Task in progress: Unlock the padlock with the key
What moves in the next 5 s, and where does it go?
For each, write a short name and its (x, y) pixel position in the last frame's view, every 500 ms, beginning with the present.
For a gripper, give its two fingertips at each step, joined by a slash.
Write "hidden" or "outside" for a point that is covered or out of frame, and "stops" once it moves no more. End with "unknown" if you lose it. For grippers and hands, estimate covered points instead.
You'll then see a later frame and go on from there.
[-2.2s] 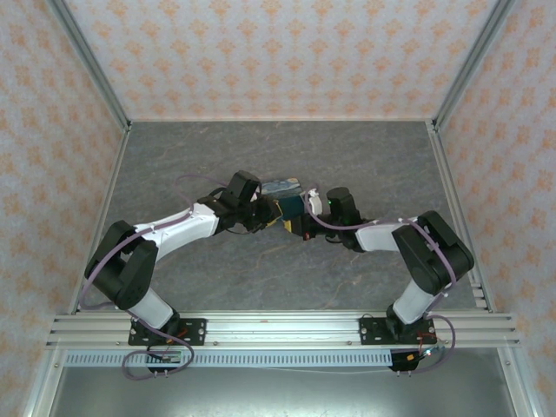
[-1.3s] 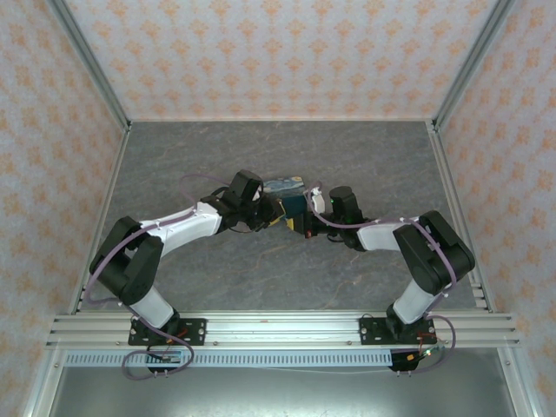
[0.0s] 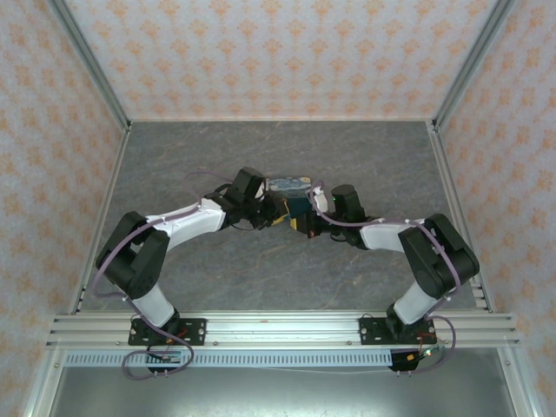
Starry Night tin box: (288, 200) (288, 199) (287, 199) (281, 201) (272, 204) stops
robot's left gripper: (285, 217)/(288, 215) (284, 217)/(287, 214) (285, 224)/(291, 219) (274, 234)/(287, 223) (259, 230)/(269, 218) (259, 229)/(263, 219) (260, 234)/(264, 225) (265, 232)/(268, 225) (268, 227)/(269, 224) stops
robot's right gripper: (292, 222)/(292, 222) (289, 220)/(289, 220) (292, 225)/(292, 225) (286, 228)/(287, 228) (280, 231)/(280, 231) (273, 234)/(273, 235) (273, 232)/(273, 233) (273, 232)/(273, 232) (271, 229)/(275, 231) (284, 229)/(295, 228) (291, 236)/(301, 222)

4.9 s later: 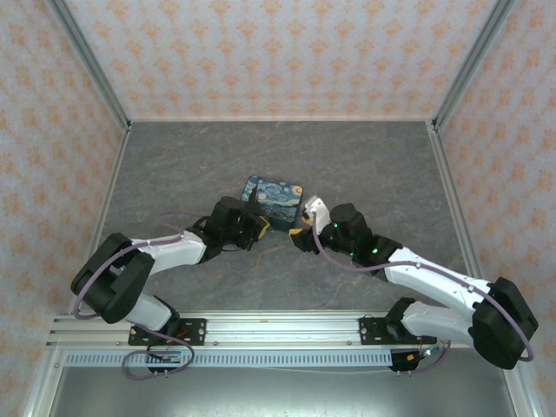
robot's left gripper: (266, 227)/(267, 226) (267, 227)/(268, 226) (268, 227)/(268, 226) (268, 228)/(269, 227) (267, 228)/(268, 227) (267, 227)/(268, 226) (266, 228)/(267, 227) (259, 231)/(265, 223) (236, 229)/(246, 212) (235, 224)/(248, 207) (236, 213)/(250, 197)
robot's right gripper: (292, 231)/(304, 219) (285, 243)/(292, 226) (279, 239)/(285, 226) (275, 233)/(277, 227) (275, 231)/(276, 230) (275, 230)/(275, 230) (273, 231)/(273, 231) (274, 236)/(275, 235) (276, 238)/(276, 238) (276, 239)/(277, 239) (277, 241)/(280, 243)

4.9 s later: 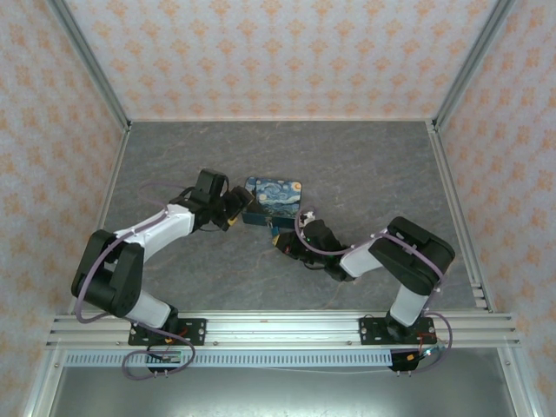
robot's left gripper: (236, 217)/(250, 201) (241, 207)/(256, 192) (242, 212)/(256, 198) (237, 222)/(251, 209) stops
robot's right gripper: (276, 240)/(277, 241) (280, 234)/(290, 239) (282, 214)/(293, 218) (287, 209)/(299, 211) (288, 219)/(298, 220) (276, 225)/(285, 227) (270, 223)/(278, 224) (271, 224)/(275, 225) (273, 226)/(275, 226) (277, 226)/(277, 226) (286, 217)/(286, 217)

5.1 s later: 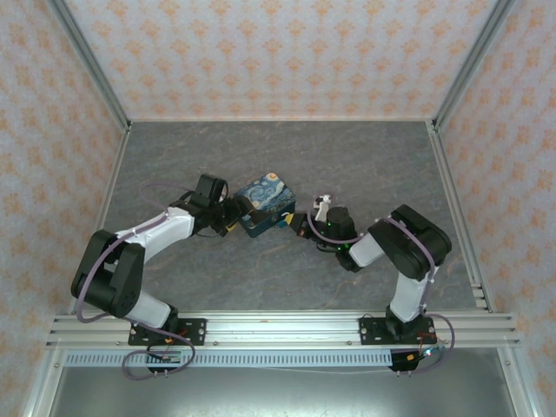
small teal padlock: (282, 222) (297, 219) (317, 245) (315, 259) (312, 262) stops
small silver key: (276, 228) (291, 228) (314, 253) (311, 267) (308, 271) stops
robot's left gripper: (236, 223)/(251, 210) (216, 198)/(234, 184) (185, 184)/(210, 172) (183, 188)/(210, 182) (181, 191)/(210, 188) (175, 192)/(205, 188) (156, 190)/(189, 180) (153, 202)/(185, 190) (149, 203)/(181, 194) (153, 203)/(185, 197) (167, 199)/(197, 196)
robot's right gripper: (288, 217)/(288, 217) (303, 215)/(303, 215) (321, 237)/(321, 237) (319, 256)/(319, 256) (312, 257)/(313, 257) (311, 243)/(318, 244) (339, 205)/(353, 206) (373, 200)/(404, 207) (380, 202)/(409, 211) (375, 194)/(404, 201) (375, 191)/(403, 198)

